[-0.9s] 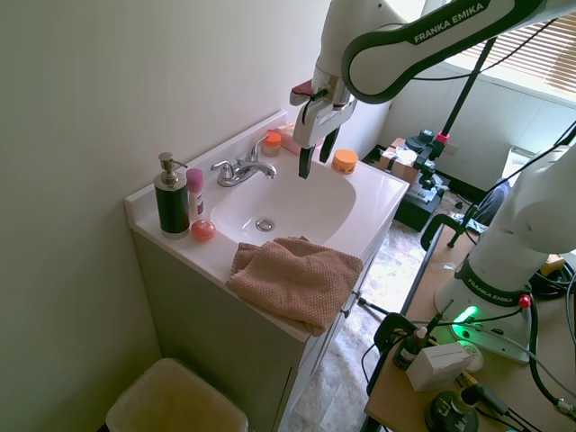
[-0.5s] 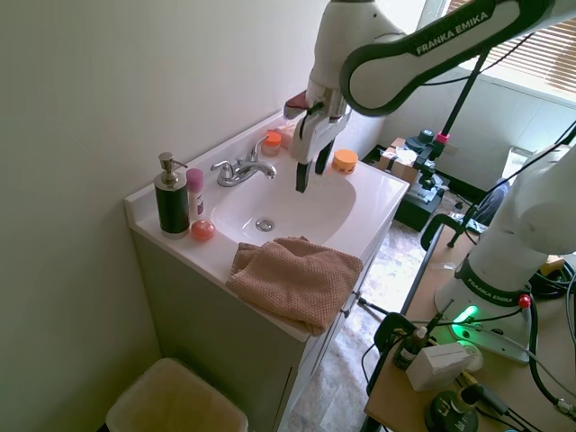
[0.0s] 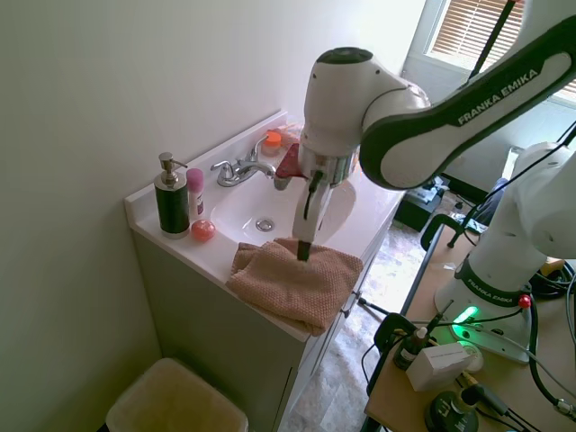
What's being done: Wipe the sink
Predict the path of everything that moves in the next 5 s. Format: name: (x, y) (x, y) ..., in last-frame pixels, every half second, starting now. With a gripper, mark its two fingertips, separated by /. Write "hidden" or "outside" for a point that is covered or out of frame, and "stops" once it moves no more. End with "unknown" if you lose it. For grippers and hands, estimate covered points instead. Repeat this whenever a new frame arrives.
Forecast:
pinkish-brown towel: (295, 281) (295, 281) (295, 280) (294, 277) (294, 273) (286, 261) (289, 246) (300, 239) (311, 230) (321, 214) (321, 201)
gripper: (316, 228)/(305, 256) (311, 262)/(298, 291) (307, 267)/(293, 297) (305, 265)/(294, 291) (303, 267)/(297, 281) (291, 259)/(287, 265) (286, 245)/(281, 249) (304, 242)/(300, 246) (314, 232)/(311, 237) (327, 212)/(324, 217) (323, 197)/(321, 202)

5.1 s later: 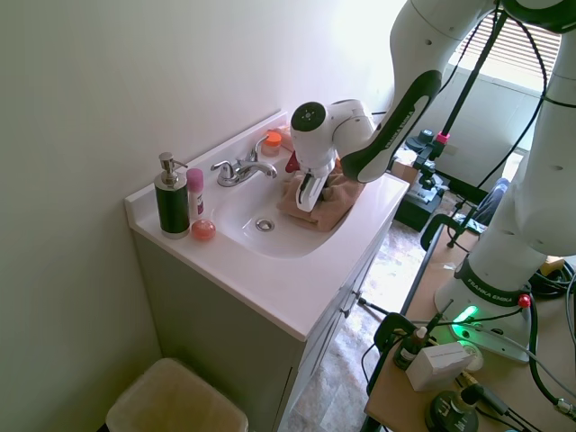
pinkish-brown towel: (320, 198) (315, 196) (304, 195) (294, 201) (282, 216) (271, 230) (268, 234) (267, 239) (267, 246) (286, 261) (297, 269)
gripper: (322, 193)/(320, 198) (319, 191)/(317, 196) (302, 192)/(300, 197) (295, 200)/(292, 205) (285, 218)/(281, 222) (273, 235)/(269, 239) (264, 241)/(260, 244) (264, 244)/(259, 247) (267, 250)/(263, 254) (285, 263)/(282, 268) (306, 258)/(304, 264)

